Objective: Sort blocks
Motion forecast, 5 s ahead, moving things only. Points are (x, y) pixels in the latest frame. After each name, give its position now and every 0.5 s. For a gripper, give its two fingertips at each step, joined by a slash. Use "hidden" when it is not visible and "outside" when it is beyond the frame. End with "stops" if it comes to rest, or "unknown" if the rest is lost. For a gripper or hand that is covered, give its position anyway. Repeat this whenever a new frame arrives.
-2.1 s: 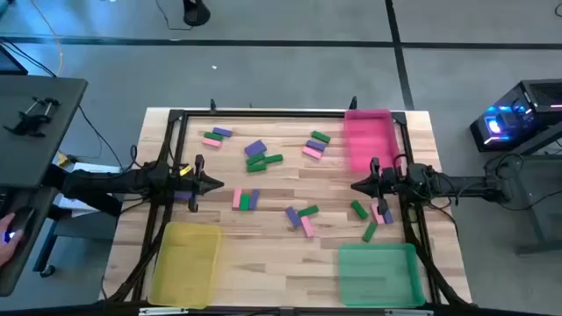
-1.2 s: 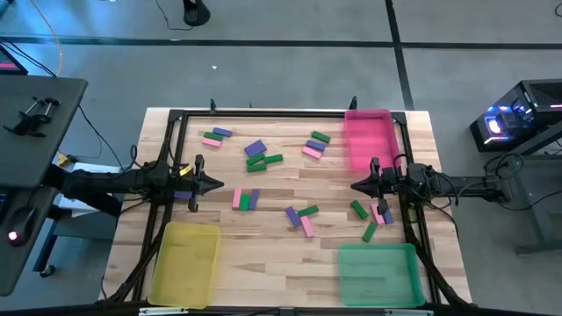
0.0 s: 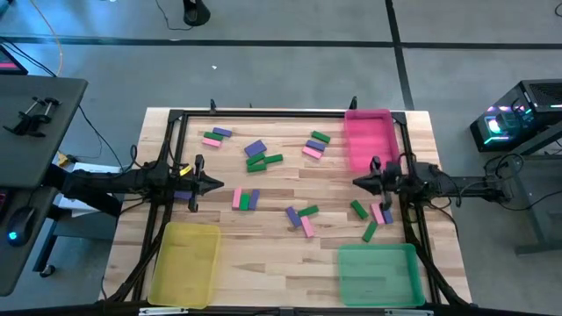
green block: (359, 210) (359, 210) (359, 210) hidden hidden hidden hidden (338, 167) hidden (367, 147) (367, 147)
robot's right gripper: (353, 179)/(353, 179) (360, 180)/(360, 180) (337, 199)/(337, 199) (354, 205)/(357, 199) (358, 209)/(364, 200) (358, 212)/(361, 208) (338, 197)/(340, 194) (351, 142)/(355, 139) (364, 140)/(367, 139) (364, 148)/(370, 146) (365, 138)/(376, 133)

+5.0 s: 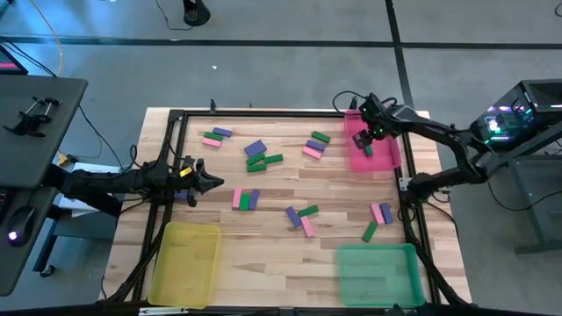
pink block: (378, 213) (378, 213) (378, 213) (378, 213) (378, 213) hidden (344, 220) (370, 271) hidden (372, 269) (372, 269)
robot's right gripper: (365, 138)/(376, 133) (355, 158)/(364, 151) (367, 206)/(376, 198) (375, 218)/(384, 209) (371, 218)/(380, 211) (367, 208)/(370, 206) (344, 229)/(345, 225) (372, 279)/(373, 274) (373, 275)/(375, 267) (367, 262)/(370, 250) (369, 225)/(369, 213)

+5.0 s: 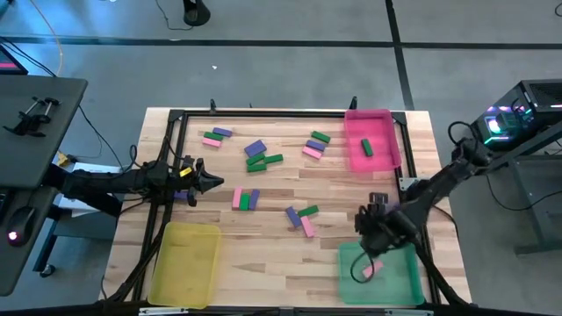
purple block: (391, 211) hidden hidden hidden hidden hidden (392, 205) (393, 205) hidden (318, 200) (310, 203)
robot's left gripper: (224, 181)/(224, 181) (224, 181)/(224, 181) (224, 181)/(224, 181) (224, 181)/(224, 181) (224, 181)/(224, 181) (224, 180)/(224, 180) (224, 180)/(224, 180) (224, 180)/(224, 180) (224, 179)/(224, 179) (217, 174)/(217, 174) (243, 182)/(243, 182)
robot's right gripper: (369, 225)/(369, 213) (384, 220)/(381, 209) (387, 221)/(384, 211) (385, 215)/(384, 213) (362, 210)/(362, 209) (381, 214)/(379, 204) (388, 213)/(384, 202) (391, 209)/(389, 203) (357, 206)/(357, 202) (307, 202)/(308, 197) (305, 204)/(306, 199)

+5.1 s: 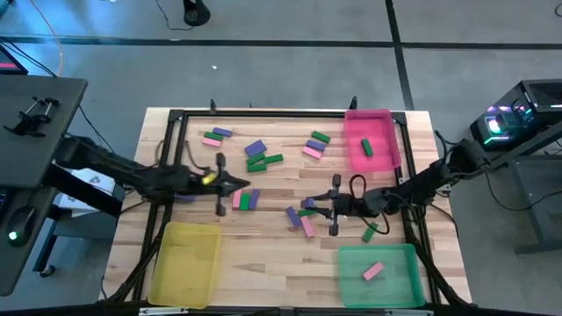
robot's left gripper: (252, 185)/(252, 185) (287, 194)/(287, 203) (310, 203)/(309, 217) (313, 203)/(313, 217) (313, 210)/(312, 215) (313, 211)/(312, 217) (311, 211)/(310, 216) (256, 213)/(256, 219) (194, 260)/(196, 264) (186, 253)/(192, 259) (195, 246)/(202, 256)
robot's right gripper: (305, 206)/(306, 201) (308, 213)/(308, 208) (309, 212)/(309, 207) (308, 211)/(309, 206) (308, 212)/(309, 206) (309, 213)/(310, 204) (319, 208)/(320, 193) (319, 220)/(319, 205) stops

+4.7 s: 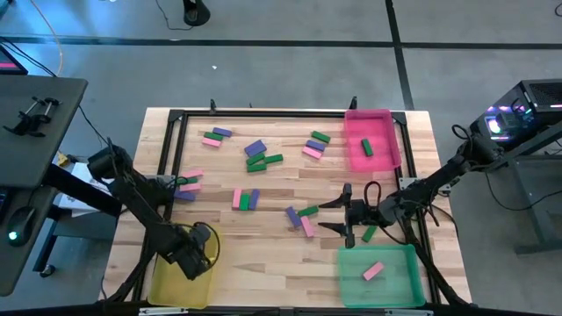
green block: (308, 211) (308, 211) (308, 211) (308, 211) (308, 211) (308, 211) (308, 211) (318, 185) (349, 156) hidden hidden
robot's left gripper: (191, 248)/(197, 256) (212, 234)/(216, 246) (252, 212)/(253, 227) (285, 213)/(283, 226) (296, 207)/(293, 219) (294, 209)/(293, 221) (285, 210)/(285, 222) (278, 209)/(279, 222) (281, 205)/(283, 217) stops
robot's right gripper: (318, 223)/(318, 208) (318, 222)/(318, 208) (318, 221)/(319, 206) (318, 216)/(320, 203) (320, 217)/(321, 204) (313, 213)/(313, 201) (311, 215)/(311, 205) (313, 189)/(314, 185) (359, 154)/(362, 152) (364, 154)/(368, 153) (362, 150)/(368, 148)

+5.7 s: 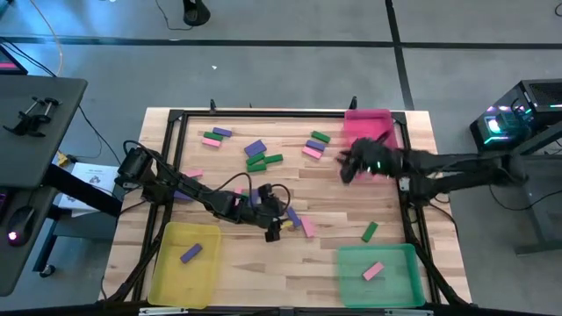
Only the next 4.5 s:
pink block: (307, 226) (307, 226) (308, 226) (308, 226) (329, 232) (369, 274) (367, 269) (366, 265) (364, 261) hidden
robot's left gripper: (288, 205)/(290, 218) (294, 211)/(296, 224) (291, 222)/(294, 235) (290, 222)/(293, 235) (290, 222)/(293, 235) (290, 222)/(293, 235) (290, 221)/(293, 235) (290, 221)/(293, 235) (290, 221)/(293, 235) (296, 223)/(295, 236)
robot's right gripper: (332, 161)/(336, 156) (309, 236)/(309, 228) (301, 232)/(307, 219) (307, 228)/(314, 219) (326, 226)/(328, 222) (370, 275)/(369, 270) (368, 266)/(366, 260) (367, 266)/(365, 255) (354, 275)/(354, 263) (334, 270)/(336, 258)

